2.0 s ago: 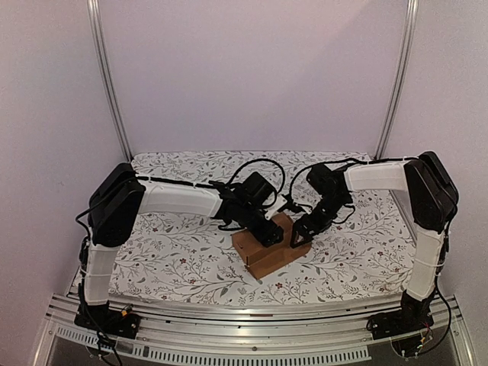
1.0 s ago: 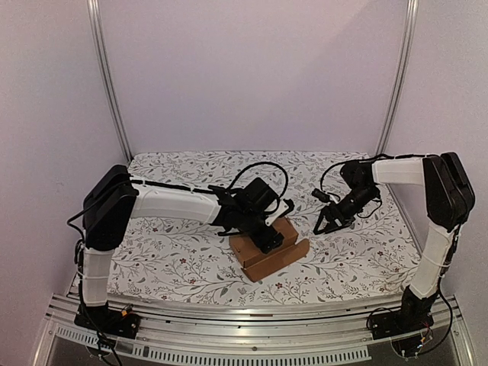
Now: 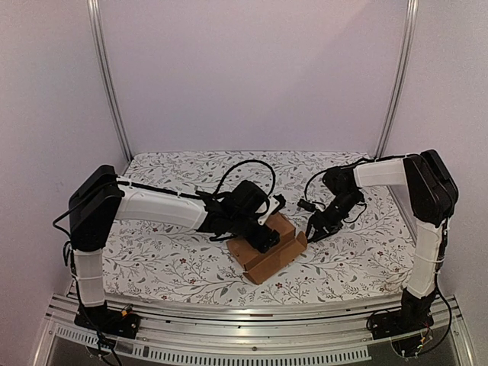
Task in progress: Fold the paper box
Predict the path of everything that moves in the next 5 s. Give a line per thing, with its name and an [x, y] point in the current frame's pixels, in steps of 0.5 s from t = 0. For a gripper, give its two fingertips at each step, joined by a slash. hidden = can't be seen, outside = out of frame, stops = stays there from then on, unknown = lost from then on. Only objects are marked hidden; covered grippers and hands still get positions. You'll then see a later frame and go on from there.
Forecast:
brown cardboard box: [266, 247] [265, 245] [263, 243] [263, 229] [265, 228] [266, 227] [267, 229] [267, 230] [271, 235] [272, 242] [273, 246]
robot's left gripper: [260, 225]/[278, 242] [260, 225]/[278, 241] [255, 221]/[273, 237] [253, 206]/[273, 223] [255, 203]/[275, 222] [255, 204]/[276, 223] [256, 205]/[276, 224] [257, 206]/[277, 225] [263, 212]/[282, 232] [269, 219]/[286, 239] [271, 224]/[288, 244]
robot's right gripper: [305, 242]/[314, 240] [299, 244]/[306, 245] [306, 231]/[311, 236] [310, 215]/[313, 225] [307, 209]/[307, 223] [303, 215]/[303, 223] [302, 220]/[302, 228] [301, 228]/[301, 229] [303, 234]/[303, 235] [303, 243]/[304, 243] [303, 244]/[308, 249]

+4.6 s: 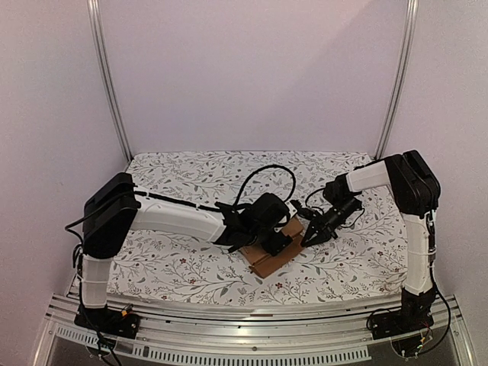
brown cardboard box: [272, 245] [273, 247] [276, 256] [279, 258] [280, 258] [282, 258] [297, 246] [301, 242] stops
robot's left gripper: [270, 221]/[287, 242] [271, 225]/[288, 244] [281, 235]/[289, 259] [268, 217]/[281, 248] [210, 254]/[239, 265] [241, 244]/[264, 255] [264, 224]/[281, 233] [239, 221]/[256, 230] [251, 248]/[261, 256] [263, 246]/[268, 250] [267, 248]/[270, 252]
robot's right gripper: [303, 245]/[303, 246] [308, 239]/[316, 246] [329, 214]/[336, 215] [321, 223]/[325, 213] [290, 242]/[289, 227] [293, 249]/[293, 234] [312, 234]/[317, 220] [317, 204]/[325, 194] [311, 230]/[318, 221] [312, 234]/[319, 227] [312, 234]/[319, 228]

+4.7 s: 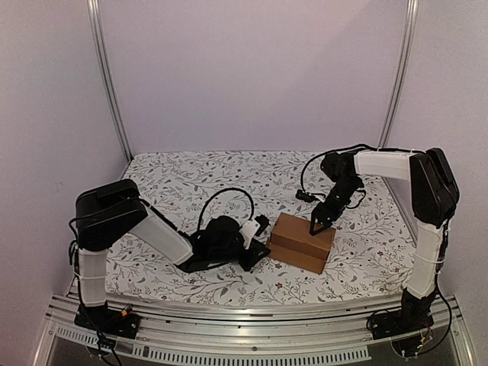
robot's left gripper: [266, 248]/[270, 252] [266, 246]/[270, 249] [267, 247]/[269, 249] [266, 246]/[267, 247] [262, 247]/[264, 250] [261, 248]/[262, 249] [263, 247]/[263, 247] [261, 246]/[261, 246] [261, 246]/[261, 246] [261, 245]/[261, 245] [263, 241]/[263, 241]

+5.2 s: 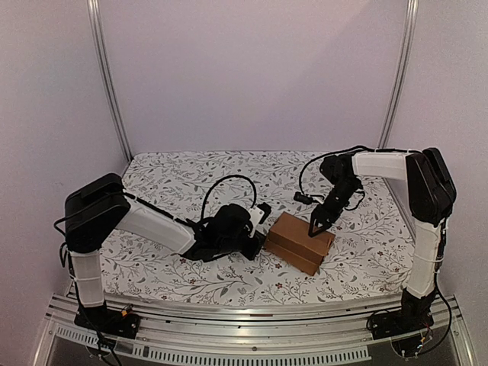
robot's left gripper: [264, 237]/[264, 237] [267, 230]/[267, 230] [274, 230]/[285, 240] [304, 265]/[313, 277] [321, 265]/[326, 274] [323, 274]/[323, 274] [325, 271]/[325, 271] [324, 269]/[324, 269] [326, 266]/[326, 266] [311, 267]/[318, 276] [310, 268]/[316, 276]

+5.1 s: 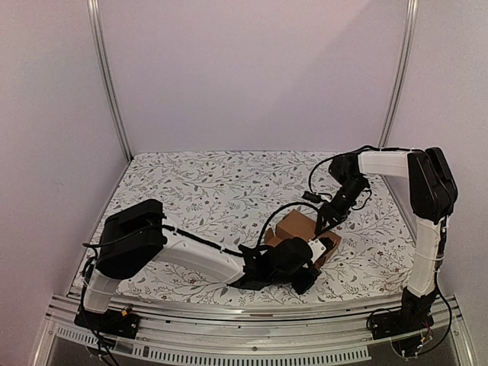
robot's left gripper: [315, 267]/[319, 273] [317, 268]/[321, 273] [317, 270]/[317, 270] [317, 269]/[317, 269] [318, 267]/[318, 267] [317, 267]/[317, 267] [317, 266]/[317, 266] [319, 264]/[319, 264] [317, 262]/[317, 262] stops

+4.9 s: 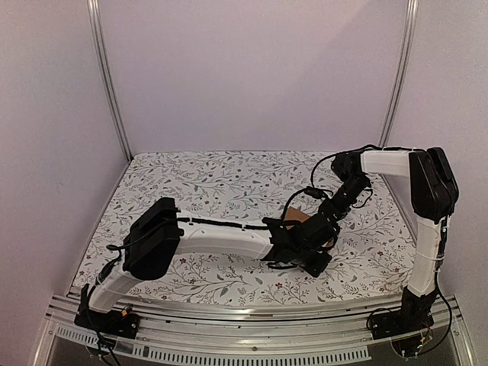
robot's left gripper: [320, 260]/[320, 260] [317, 257]/[319, 258] [311, 256]/[316, 260] [284, 242]/[297, 250] [255, 227]/[268, 232] [266, 230]/[271, 232] stops

